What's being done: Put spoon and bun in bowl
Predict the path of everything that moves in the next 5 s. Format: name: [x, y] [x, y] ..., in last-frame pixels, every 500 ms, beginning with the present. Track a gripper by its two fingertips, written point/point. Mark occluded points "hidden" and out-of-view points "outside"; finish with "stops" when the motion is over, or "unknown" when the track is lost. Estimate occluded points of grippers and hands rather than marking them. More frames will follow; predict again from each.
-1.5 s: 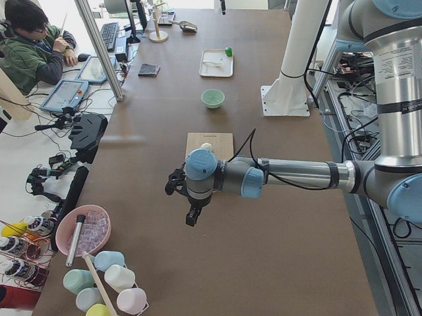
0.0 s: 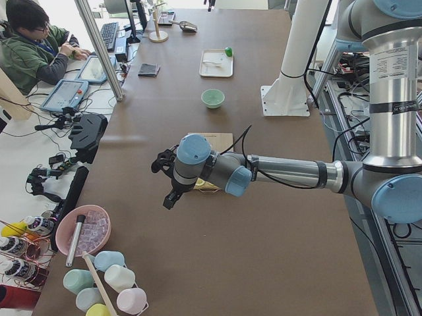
white spoon: [213, 63] [213, 63] [213, 63] [213, 63] [213, 63] [213, 63] [212, 64] [210, 67] [210, 76] [212, 87] [210, 92]
robot's left gripper: [171, 206]/[186, 188] [159, 198]/[175, 182] [157, 187]/[173, 172] [168, 174]/[181, 158] [174, 167]/[186, 152] [175, 167]/[187, 151] [176, 166]/[188, 151] stops
robot's right gripper: [206, 11]/[202, 5] [201, 10]/[196, 4] [197, 20]/[195, 15] [197, 38]/[198, 32] [202, 54]/[204, 48] [206, 63]/[208, 57] [206, 64]/[207, 62] [203, 67]/[204, 66] [203, 76]/[204, 75] [204, 90]/[205, 89] [202, 92]/[204, 91]

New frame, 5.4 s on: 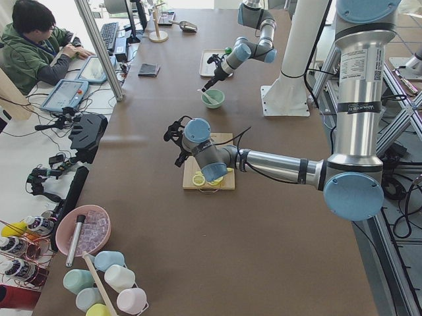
white round bun: hidden [206, 148] [206, 148] [206, 148] [206, 142] [204, 129] [211, 106] [214, 99] [214, 99] [214, 99] hidden
robot's left gripper: [180, 162]/[192, 147] [184, 152]/[195, 138] [193, 148]/[204, 137] [198, 151]/[209, 141] [200, 151]/[207, 144] [199, 132]/[201, 130] [203, 100]/[204, 98] [213, 89]/[214, 87] [211, 93]/[217, 81] [196, 103]/[203, 90] [180, 136]/[190, 124]
robot's right gripper: [200, 91]/[205, 86] [197, 74]/[201, 67] [195, 53]/[196, 46] [195, 47]/[194, 41] [195, 47]/[194, 40] [194, 47]/[194, 40] [194, 47]/[194, 40] [194, 48]/[194, 41] [195, 48]/[194, 41] [194, 42]/[193, 35] [199, 20]/[196, 14]

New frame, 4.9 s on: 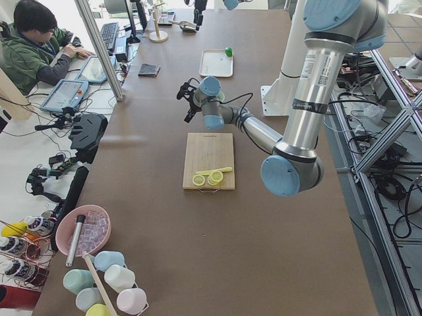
robot's left gripper: [183, 128]/[192, 115] [171, 168]/[185, 155] [180, 230]/[193, 210] [195, 258]/[204, 235] [207, 247]/[212, 222] [204, 242]/[211, 218] stops
robot's right gripper: [196, 25]/[194, 19] [210, 7]/[206, 1] [216, 6]/[212, 0] [216, 6]/[213, 1] [220, 4]/outside [221, 4]/outside [221, 4]/outside [221, 5]/outside stops

